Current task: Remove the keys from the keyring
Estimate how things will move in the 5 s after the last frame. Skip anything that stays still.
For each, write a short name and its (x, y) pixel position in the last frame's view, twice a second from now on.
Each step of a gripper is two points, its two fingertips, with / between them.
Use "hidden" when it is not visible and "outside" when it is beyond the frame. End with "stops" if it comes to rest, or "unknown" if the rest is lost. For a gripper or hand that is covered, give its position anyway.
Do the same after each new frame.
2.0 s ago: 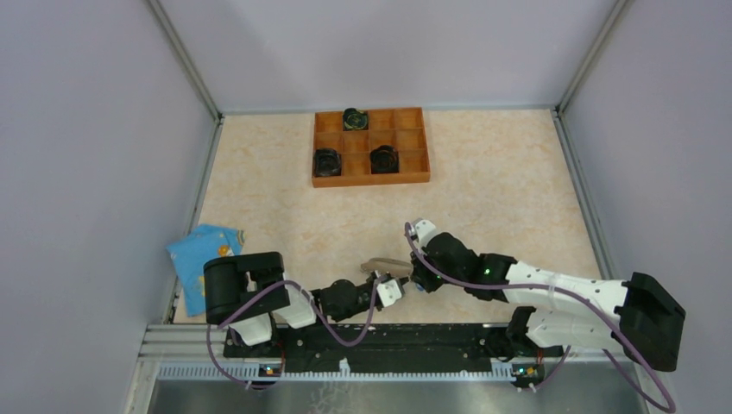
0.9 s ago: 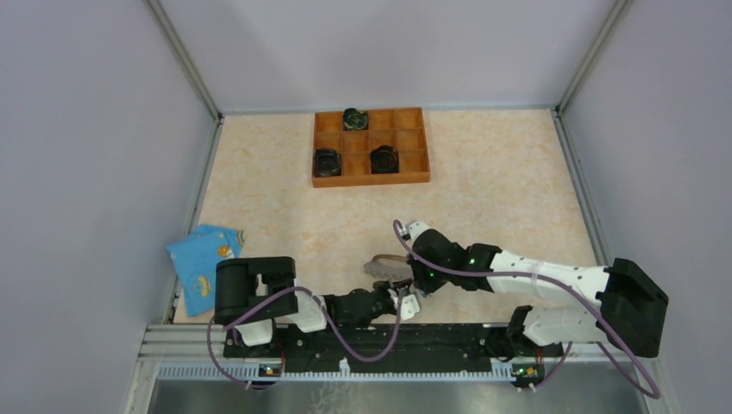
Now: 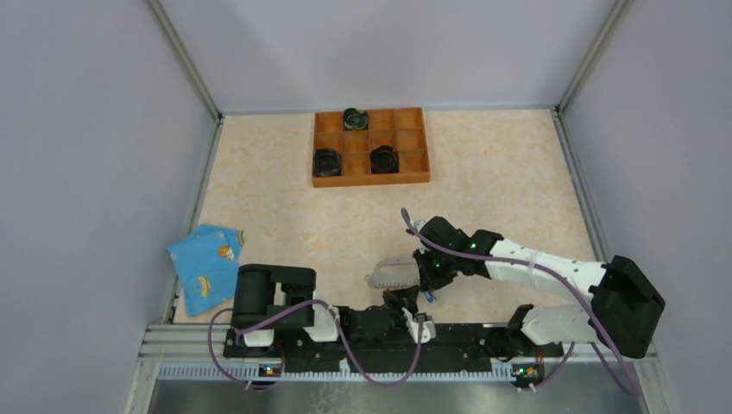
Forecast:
key with blue tag: (429, 295) (429, 296) (430, 294) (428, 288) (425, 290) (424, 295) (422, 294) (412, 292) (406, 290) stops
robot's left gripper: (418, 289)/(418, 289) (417, 292)/(417, 292) (415, 294)/(415, 294) (401, 290)/(401, 290) (399, 280)/(400, 282) (399, 283)/(401, 290) (406, 285)/(408, 292) (402, 284)/(404, 290) (394, 275)/(397, 281) stops
robot's right gripper: (422, 288)/(422, 288) (422, 290)/(423, 290) (424, 288)/(425, 287) (423, 282)/(424, 282) (417, 288)/(417, 287) (417, 290)/(417, 289) (415, 288)/(415, 288) (406, 285)/(406, 285) (399, 283)/(399, 283) stops

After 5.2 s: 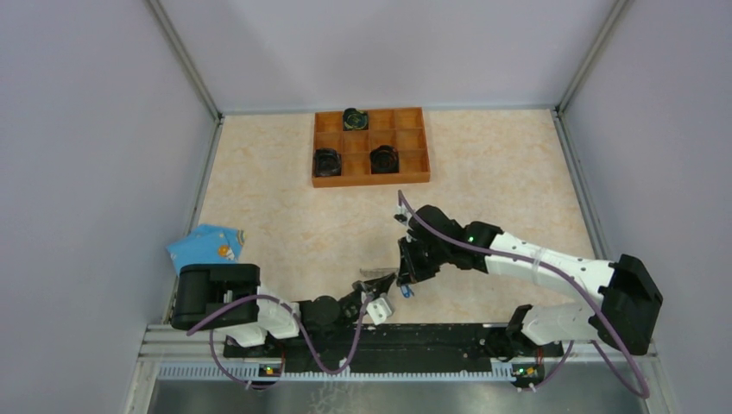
large grey metal keyring: (381, 274) (383, 275) (386, 276) (389, 277) (390, 278) (391, 279) (390, 279) (389, 279) (391, 282) stops
robot's left gripper: (396, 275)/(396, 275) (398, 279)/(398, 279) (393, 269)/(397, 276) (392, 275)/(398, 288) (390, 272)/(398, 289) (397, 275)/(403, 291) (401, 273)/(407, 287) (403, 275)/(407, 285) (406, 277)/(409, 285) stops

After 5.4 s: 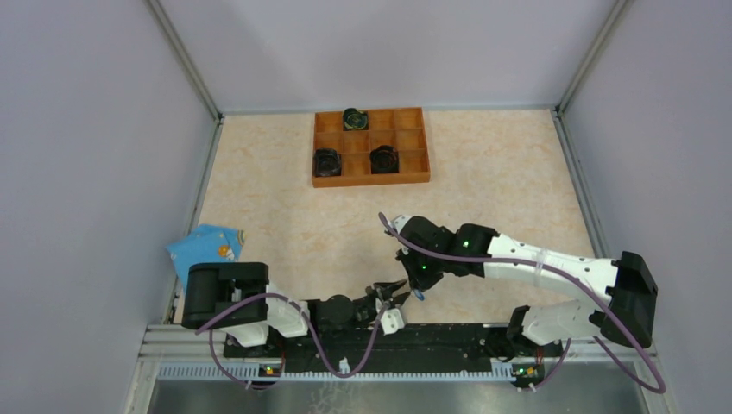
key with blue tag: (417, 293) (416, 294) (412, 300) (404, 297) (401, 298) (402, 297) (407, 292) stops
robot's left gripper: (408, 283)/(411, 292) (400, 281)/(406, 294) (399, 287)/(403, 297) (396, 294)/(398, 299) (394, 287)/(397, 292) (395, 288)/(395, 288) (398, 291)/(398, 291) (395, 293)/(395, 293) (386, 282)/(390, 289) (396, 285)/(402, 295) (400, 280)/(405, 288)
robot's right gripper: (413, 284)/(413, 283) (411, 286)/(412, 286) (408, 291)/(408, 291) (401, 288)/(402, 288) (399, 290)/(400, 290) (399, 290)/(399, 290) (405, 282)/(406, 282) (408, 281)/(409, 281) stops

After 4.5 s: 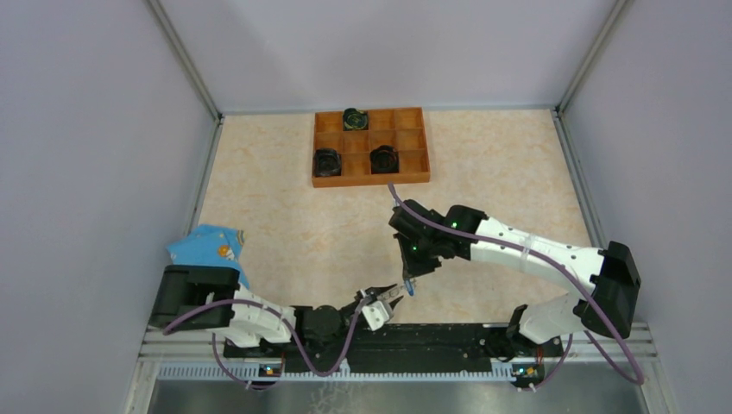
robot's left gripper: (397, 285)/(402, 295) (400, 280)/(405, 288) (404, 283)/(405, 285) (405, 284)/(405, 284) (405, 286)/(405, 287) (401, 278)/(404, 284) (402, 275)/(405, 280) stops

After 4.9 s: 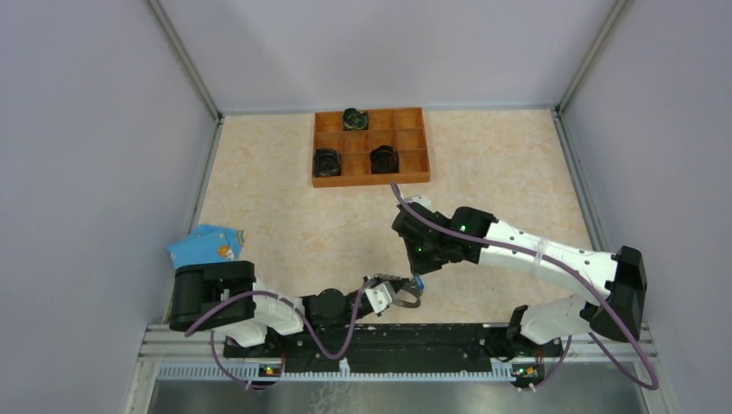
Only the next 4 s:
large grey metal keyring: (397, 291) (396, 291) (395, 276) (386, 259) stops
key with blue tag: (417, 281) (424, 284) (444, 261) (456, 247) (457, 241) (440, 246) stops
robot's left gripper: (409, 280)/(409, 280) (407, 282)/(407, 282) (394, 252)/(394, 252) (383, 227)/(383, 227) (365, 222)/(391, 231) (357, 223)/(383, 234) (351, 220)/(378, 231) (339, 219)/(368, 228) (339, 219)/(367, 228)
robot's right gripper: (414, 269)/(415, 269) (421, 273)/(421, 273) (447, 248)/(447, 248) (462, 231)/(462, 231) (461, 231)/(462, 231) (438, 231)/(449, 233) (456, 212)/(487, 218) (487, 214)/(519, 223) (486, 215)/(518, 224)

